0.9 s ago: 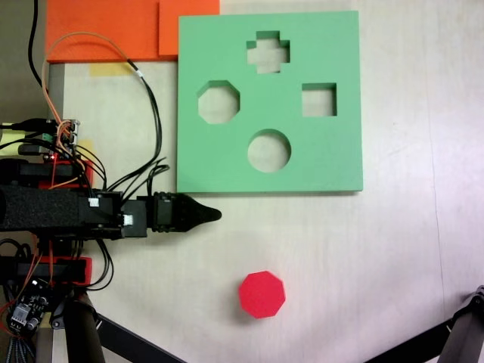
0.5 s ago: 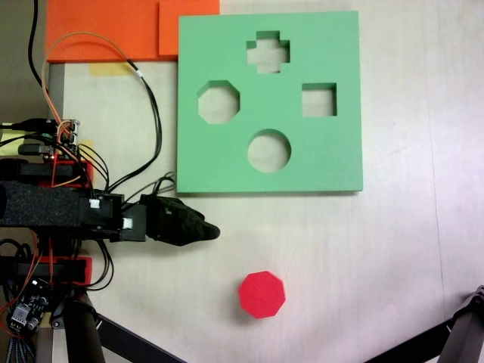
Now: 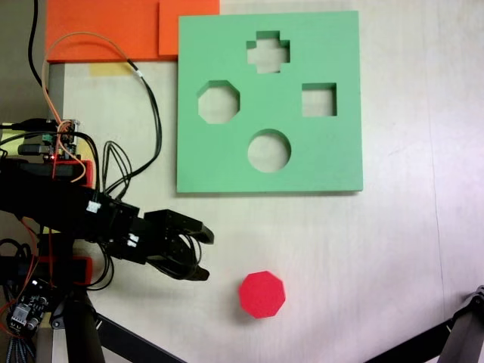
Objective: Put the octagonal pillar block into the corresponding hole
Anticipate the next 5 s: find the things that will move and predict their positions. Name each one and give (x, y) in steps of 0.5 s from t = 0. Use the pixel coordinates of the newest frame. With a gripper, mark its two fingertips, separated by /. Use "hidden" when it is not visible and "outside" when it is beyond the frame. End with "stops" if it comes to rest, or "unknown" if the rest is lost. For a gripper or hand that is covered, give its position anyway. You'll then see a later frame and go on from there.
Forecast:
red octagonal pillar block: (262, 294) (262, 294) (262, 294) (262, 294) (262, 294) (259, 290) (248, 235) (235, 167) (223, 100) (216, 88) (212, 91)
black robot gripper: (213, 240)/(208, 276) (222, 262)/(219, 308) (244, 266)/(240, 315) (261, 268)/(253, 318) (269, 270)/(259, 317) (267, 270)/(255, 311) (250, 216)/(244, 257) (231, 149)/(232, 191) (211, 83)/(219, 124) (205, 71)/(213, 113) (201, 73)/(208, 115)

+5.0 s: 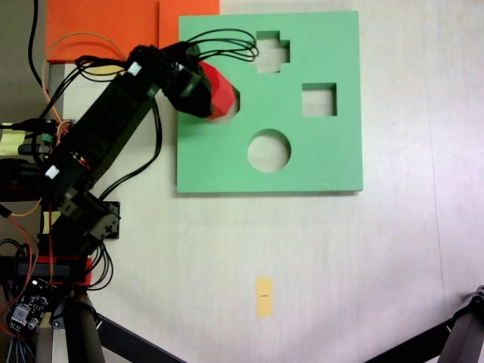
black robot gripper: (201, 73)/(208, 115) (204, 75)/(213, 116) (207, 77)/(218, 118) (211, 78)/(222, 119) (214, 79)/(225, 120) (215, 78)/(222, 120) (211, 71)/(220, 113) (211, 72)/(222, 110) (212, 73)/(223, 106) (213, 73)/(225, 102) (249, 140)/(247, 144)

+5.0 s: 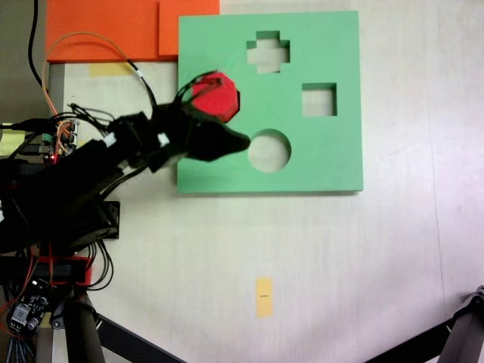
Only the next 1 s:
black robot gripper: (249, 140)/(247, 144) (244, 204)/(243, 206) (226, 210)/(224, 211)

